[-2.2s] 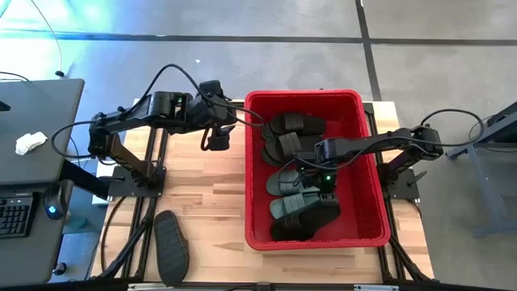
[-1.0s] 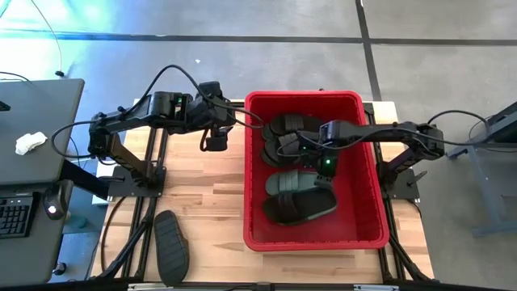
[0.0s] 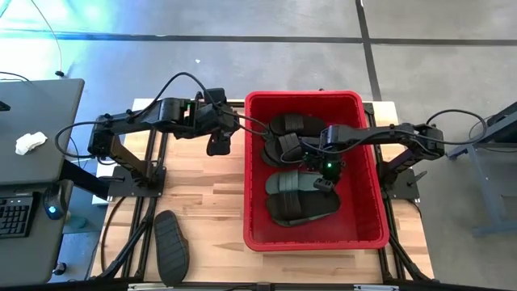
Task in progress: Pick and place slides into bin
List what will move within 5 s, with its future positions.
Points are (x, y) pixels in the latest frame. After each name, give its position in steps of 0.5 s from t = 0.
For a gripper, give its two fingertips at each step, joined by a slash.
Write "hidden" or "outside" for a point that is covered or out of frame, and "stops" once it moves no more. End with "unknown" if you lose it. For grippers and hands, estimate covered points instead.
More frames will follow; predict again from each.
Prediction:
robot's right gripper: (326, 198)/(330, 192) (333, 199)/(339, 190) (337, 197)/(342, 188) (320, 187)/(321, 180) (310, 206)/(312, 201) (299, 206)/(302, 204) (295, 202)/(298, 200) (294, 199)/(295, 199) (293, 200)/(293, 200) (293, 204)/(293, 204) (295, 205)/(296, 204)

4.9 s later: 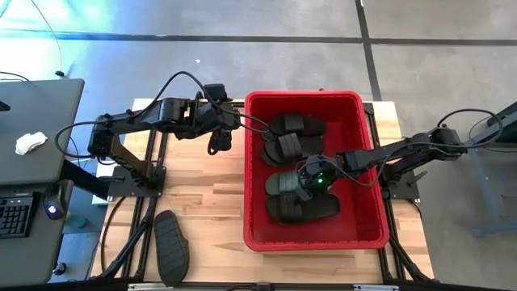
robot's left gripper: (232, 100)/(234, 123) (232, 101)/(234, 123) (232, 101)/(234, 124) (232, 104)/(234, 127) (232, 149)/(228, 170) (209, 172)/(207, 194) (178, 209)/(177, 232) (172, 253)/(178, 275) (171, 267)/(181, 287) (165, 260)/(177, 278) (141, 269)/outside
robot's right gripper: (295, 204)/(296, 204) (296, 207)/(299, 205) (299, 207)/(304, 204) (307, 203)/(311, 200) (323, 196)/(322, 192) (332, 182)/(327, 174) (331, 174)/(327, 163) (327, 162)/(326, 150) stops

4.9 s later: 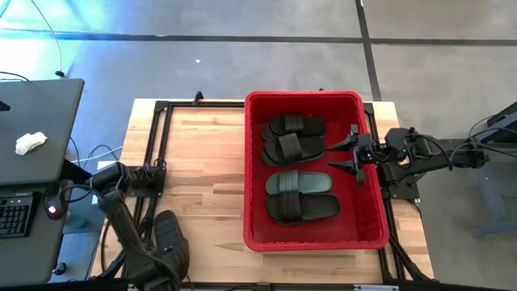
black slide sandal: (171, 248) (171, 248) (172, 247) (179, 239) (185, 232) (186, 231) (186, 231) (186, 231) (186, 231) (188, 230) (191, 226)
robot's left gripper: (148, 264)/(157, 285) (149, 275)/outside (158, 270)/(167, 289) (172, 266)/(183, 284) (189, 247)/(196, 266) (200, 249)/(206, 271) (211, 234)/(214, 255) (210, 231)/(212, 252) (209, 232)/(213, 252) (207, 236)/(208, 257) (210, 230)/(210, 250)

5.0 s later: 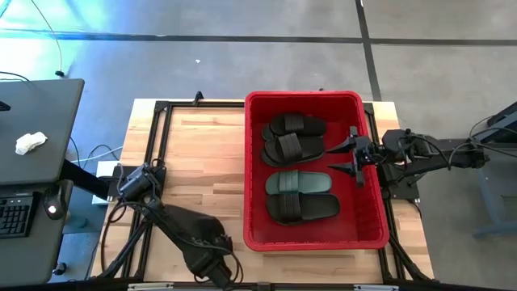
black slide sandal: (191, 226) (192, 224) (195, 225) (199, 232) (203, 239) (210, 250) (216, 263) (235, 251) (254, 214) (271, 171) (288, 129)
robot's left gripper: (210, 230)/(210, 250) (210, 226)/(212, 241) (214, 226)/(216, 237) (210, 227)/(211, 231) (220, 233)/(221, 236) (226, 248)/(226, 252) (227, 256)/(227, 261) (238, 251)/(237, 256) (243, 189)/(243, 194) (266, 135)/(267, 141) (274, 121)/(274, 126)
robot's right gripper: (327, 165)/(326, 152) (327, 165)/(326, 152) (327, 164)/(326, 151) (327, 164)/(326, 151) (327, 164)/(326, 151) (327, 164)/(326, 151) (328, 164)/(326, 151) (329, 164)/(326, 151) (325, 163)/(322, 150) (304, 146)/(302, 132) (303, 142)/(298, 129)

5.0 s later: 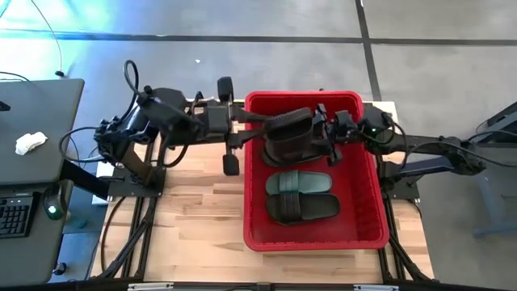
black slide sandal: (288, 129) (291, 126) (291, 126) (289, 125) (287, 126) (285, 126) (291, 141) (300, 160) (304, 174) (304, 179) (301, 180)
robot's left gripper: (274, 121)/(274, 126) (275, 116)/(276, 121) (275, 116)/(276, 121) (276, 115)/(277, 128) (259, 102)/(262, 130) (241, 103)/(244, 130) (229, 101)/(232, 125) (226, 104)/(228, 127) (225, 105)/(226, 128) (227, 106)/(228, 129) (233, 110)/(234, 133)
robot's right gripper: (303, 142)/(298, 129) (296, 140)/(292, 127) (293, 139)/(291, 134) (291, 137)/(290, 135) (290, 137)/(289, 135) (301, 135)/(300, 133) (332, 146)/(332, 145) (331, 160)/(332, 158) (335, 172)/(335, 171) (329, 175)/(330, 174) (326, 177)/(327, 176)

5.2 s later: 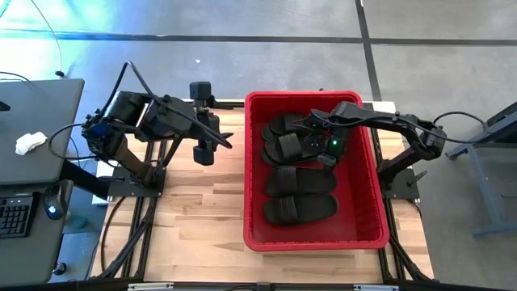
robot's left gripper: (233, 110)/(234, 133) (233, 110)/(233, 133) (233, 111)/(234, 134) (239, 116)/(239, 137) (235, 117)/(235, 138) (236, 117)/(235, 138) (236, 117)/(235, 138) (236, 117)/(236, 138) (236, 117)/(235, 138) (229, 115)/(229, 136) (223, 101)/(221, 122)
robot's right gripper: (324, 176)/(325, 175) (322, 175)/(325, 171) (324, 173)/(328, 168) (322, 173)/(325, 168) (312, 172)/(312, 167) (303, 179)/(303, 179) (299, 181)/(299, 180) (305, 182)/(304, 182) (313, 180)/(313, 179) (307, 201)/(309, 196) (290, 210)/(295, 206)

